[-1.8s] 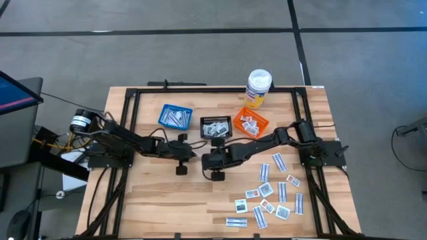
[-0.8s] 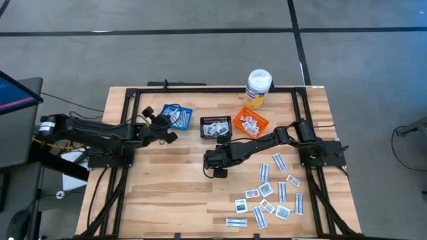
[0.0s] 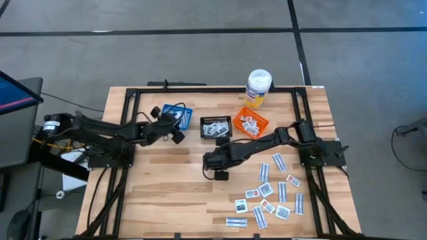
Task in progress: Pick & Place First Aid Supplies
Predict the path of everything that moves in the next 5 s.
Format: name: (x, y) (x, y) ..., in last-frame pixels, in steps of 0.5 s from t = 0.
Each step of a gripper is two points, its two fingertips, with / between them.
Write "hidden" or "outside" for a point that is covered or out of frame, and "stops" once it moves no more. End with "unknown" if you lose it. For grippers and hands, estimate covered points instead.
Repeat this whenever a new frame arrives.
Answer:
blue-striped bandage packet: (264, 173) (264, 173) hidden hidden hidden (233, 152) (224, 146) (215, 142) (209, 142) stops
robot's left gripper: (177, 114)/(181, 119) (179, 119)/(183, 124) (180, 119)/(183, 124) (180, 119)/(183, 124) (180, 119)/(183, 124) (184, 124)/(186, 129) (200, 139)/(201, 144) (203, 139)/(205, 144) stops
robot's right gripper: (217, 161)/(217, 156) (235, 166)/(235, 161) (255, 167)/(257, 163) (262, 170)/(262, 166) (265, 172)/(265, 168) (254, 166)/(254, 165) (221, 141)/(221, 141) (216, 142)/(216, 142) (211, 140)/(211, 140) (209, 140)/(209, 140) (208, 146)/(209, 141)

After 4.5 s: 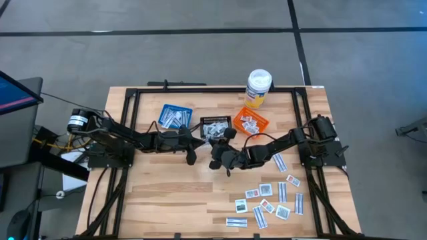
blue-striped bandage packet: (207, 142) (207, 142) (207, 148) (207, 154) (207, 154) (207, 154) (207, 151) (204, 146) (197, 138) (177, 121) (167, 117)
robot's left gripper: (205, 142)/(205, 142) (205, 142)/(205, 142) (205, 144)/(205, 144) (205, 155)/(205, 155) (206, 154)/(206, 154) (206, 154)/(206, 154) (206, 154)/(206, 154) (205, 148)/(205, 148) (200, 138)/(200, 138) (181, 123)/(182, 123) (169, 124)/(169, 125)
robot's right gripper: (209, 140)/(209, 140) (208, 146)/(209, 141) (214, 157)/(217, 147) (212, 162)/(213, 154) (208, 160)/(209, 153) (208, 155)/(208, 154) (212, 153)/(212, 153) (217, 151)/(217, 151) (220, 149)/(221, 147) stops

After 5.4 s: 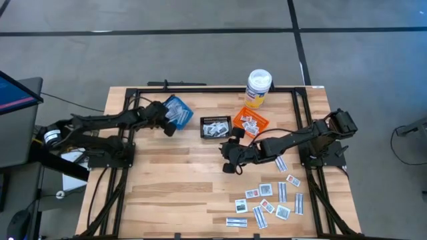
blue-striped bandage packet: hidden hidden (165, 120) (165, 120) (167, 121) (167, 121) (167, 121) (167, 121) (168, 120) (170, 120) (174, 128)
robot's left gripper: (169, 120)/(169, 120) (180, 111)/(180, 112) (178, 110)/(181, 113) (168, 109)/(172, 113) (161, 121)/(165, 125) (159, 121)/(163, 125) (160, 122)/(162, 124) (168, 122)/(168, 122) (162, 121)/(165, 124) (162, 125)/(164, 127) (168, 130)/(168, 130)
robot's right gripper: (219, 147)/(220, 144) (219, 147)/(219, 144) (218, 149)/(219, 145) (218, 146)/(219, 142) (218, 136)/(221, 126) (216, 137)/(218, 127) stops

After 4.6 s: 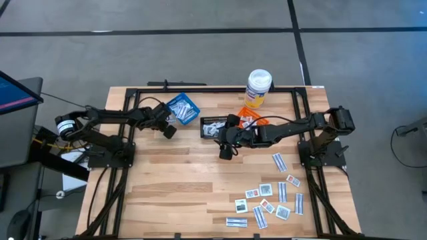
blue-striped bandage packet: (170, 120) (175, 130) (180, 127) (180, 118) (181, 112) (182, 109) (185, 112) (185, 111) hidden hidden hidden
robot's left gripper: (163, 126)/(164, 127) (169, 132)/(169, 132) (177, 130)/(177, 130) (179, 114)/(179, 114) (179, 110)/(182, 113) (184, 107)/(187, 110) (191, 114)/(193, 118) (197, 113)/(198, 117) (200, 101)/(202, 105) (201, 95)/(203, 100) (201, 95)/(203, 100)
robot's right gripper: (214, 140)/(217, 129) (214, 139)/(217, 129) (214, 139)/(217, 129) (212, 138)/(215, 127) (210, 127)/(213, 117) (212, 122)/(215, 112) (215, 125)/(218, 116) (228, 122)/(232, 112) (262, 150)/(271, 144) (271, 172)/(280, 166) (279, 170)/(286, 164)

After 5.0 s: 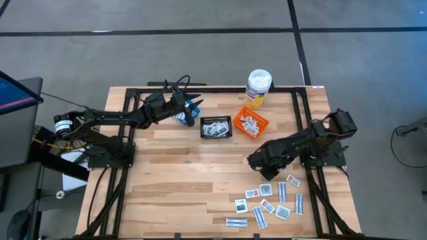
blue-striped bandage packet: (280, 162) hidden hidden hidden (275, 163) (274, 163) (271, 161) (258, 155) (220, 138) (216, 135) (214, 134)
robot's left gripper: (201, 95)/(203, 100) (202, 97)/(204, 101) (204, 103)/(206, 108) (206, 108)/(207, 113) (206, 112)/(207, 117) (206, 114)/(207, 119) (206, 115)/(208, 120) (206, 126)/(207, 130) (213, 140)/(213, 145) (213, 136)/(214, 141) (214, 137)/(214, 138)
robot's right gripper: (279, 170)/(286, 164) (277, 174)/(283, 168) (278, 171)/(280, 168) (272, 170)/(272, 170) (271, 164)/(273, 162) (269, 161)/(273, 155) (269, 161)/(271, 159) (255, 152)/(255, 151) (221, 134)/(221, 134) (215, 131)/(215, 131) (212, 130)/(212, 130)

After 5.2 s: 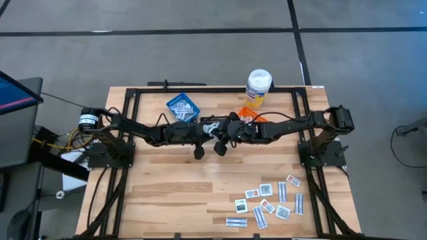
blue-striped bandage packet: (214, 134) (212, 135) (212, 140) (211, 141) (211, 141) (213, 137) (195, 115) (187, 105) stops
robot's left gripper: (214, 137)/(214, 138) (213, 139)/(213, 139) (214, 145)/(214, 145) (214, 144)/(214, 145) (214, 144)/(214, 144) (214, 142)/(214, 142) (199, 119)/(199, 120) (183, 106)/(184, 107) (181, 94)/(183, 97) (188, 103)/(189, 106) (193, 112)/(194, 115)
robot's right gripper: (211, 131)/(212, 129) (215, 135)/(218, 130) (215, 144)/(216, 137) (215, 144)/(216, 137) (213, 140)/(213, 137) (218, 138)/(218, 138) (228, 135)/(229, 130) (224, 136)/(226, 131) (224, 137)/(226, 132) (242, 143)/(243, 138) (257, 177)/(258, 172)

